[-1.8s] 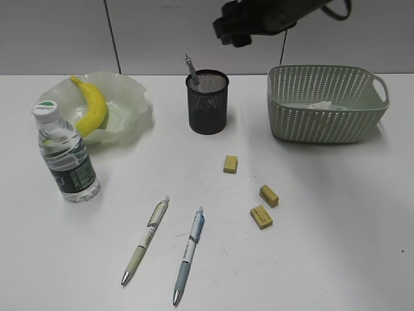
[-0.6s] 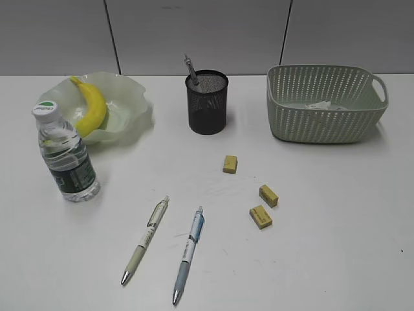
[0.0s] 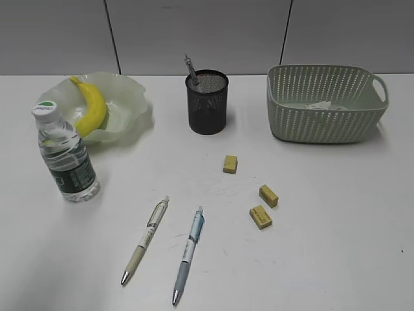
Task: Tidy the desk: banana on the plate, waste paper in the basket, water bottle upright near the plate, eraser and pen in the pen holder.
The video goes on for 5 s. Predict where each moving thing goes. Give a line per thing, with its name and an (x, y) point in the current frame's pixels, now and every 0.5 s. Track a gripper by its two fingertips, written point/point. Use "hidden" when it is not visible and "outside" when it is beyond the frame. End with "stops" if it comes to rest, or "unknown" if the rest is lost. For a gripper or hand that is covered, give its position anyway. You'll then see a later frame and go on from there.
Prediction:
beige pen: (146, 240) (146, 240) (146, 240) (145, 242) (143, 242) (140, 243) (164, 182) (195, 107) (217, 55) (210, 78) (206, 91)
robot's left gripper: outside (77, 171)/(108, 177) (130, 191)/(160, 198) (137, 197)/(167, 205) (141, 223)/(167, 233) (147, 229)/(153, 232) (187, 125)/(194, 127) (218, 27)/(224, 27) (216, 53)/(222, 53) (211, 69)/(222, 69) (202, 33)/(224, 33)

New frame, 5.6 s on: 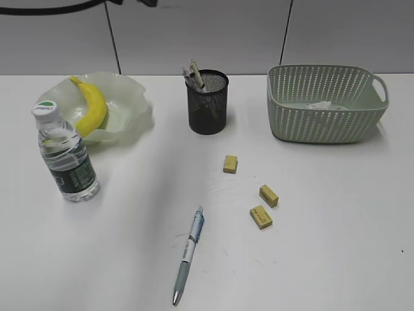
blue and white pen: (189, 255) (189, 255) (189, 255) (189, 255) (189, 255) (189, 255) (189, 255) (189, 255) (192, 255) (204, 205) (211, 74)
robot's left gripper: outside/(146, 1) (46, 34)/(79, 44) outside outside stops
robot's right gripper: outside outside outside outside (373, 124)/(409, 105) (227, 151)/(264, 142) (192, 218)/(235, 213) (174, 219)/(215, 220) (187, 233)/(208, 233) (193, 197)/(203, 195) (201, 31)/(211, 27)

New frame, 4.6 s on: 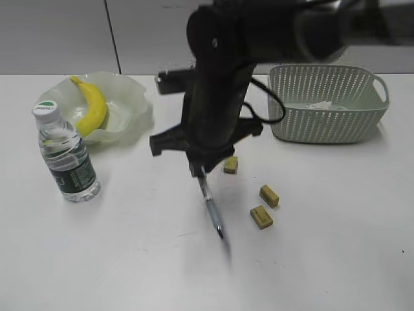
blue and white pen: (206, 193) (211, 49) (204, 37) (205, 59) (208, 78) (212, 90) stops
robot's right gripper: (195, 170)/(204, 168) (199, 13)/(209, 9) (196, 10)/(204, 7) (201, 38)/(208, 35) (200, 54)/(210, 51) (209, 41)/(238, 33) (281, 22)/(321, 5) (357, 35)/(403, 14) outside outside outside

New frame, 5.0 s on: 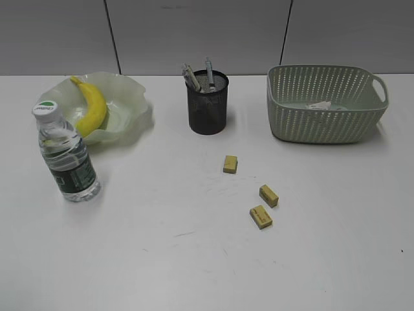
yellow eraser: (230, 164) (230, 164) (230, 164) (230, 164) (230, 164) (230, 164) (227, 164) (226, 162) hidden (206, 62) hidden
robot's left gripper: outside (49, 133)/(72, 141) (169, 95)/(192, 99) (198, 122)/(225, 124) (214, 146)/(241, 151) (218, 157)/(244, 162) (222, 170)/(233, 172) (222, 168)/(232, 170) (222, 125)/(232, 127) (202, 70)/(212, 71) (207, 71)/(216, 71)

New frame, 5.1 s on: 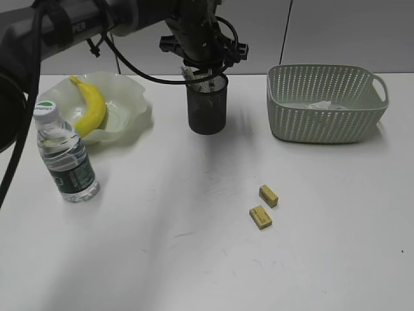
robot's left gripper: (210, 67)/(219, 68) (206, 74)/(215, 74) (201, 80)/(213, 81) (199, 62)/(216, 64) (183, 13)/(204, 14) outside outside outside outside stops
robot's right gripper: outside outside outside outside outside outside outside outside (407, 181)/outside (296, 122)/(329, 99) (262, 167)/(282, 147)

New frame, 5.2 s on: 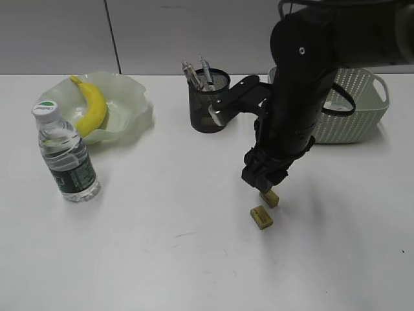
yellow eraser: (269, 196) (269, 196) (269, 195) (268, 192) (267, 190) hidden hidden hidden (206, 118) stops
robot's right gripper: (261, 186)/(280, 166) (260, 187)/(280, 170) (260, 191)/(280, 177) (262, 198)/(274, 189) (263, 192)/(268, 189) (222, 49)/(228, 47) (202, 44)/(208, 42) (201, 76)/(207, 74) (196, 63)/(222, 53) (254, 35)/(287, 18) (363, 76)/(400, 52)

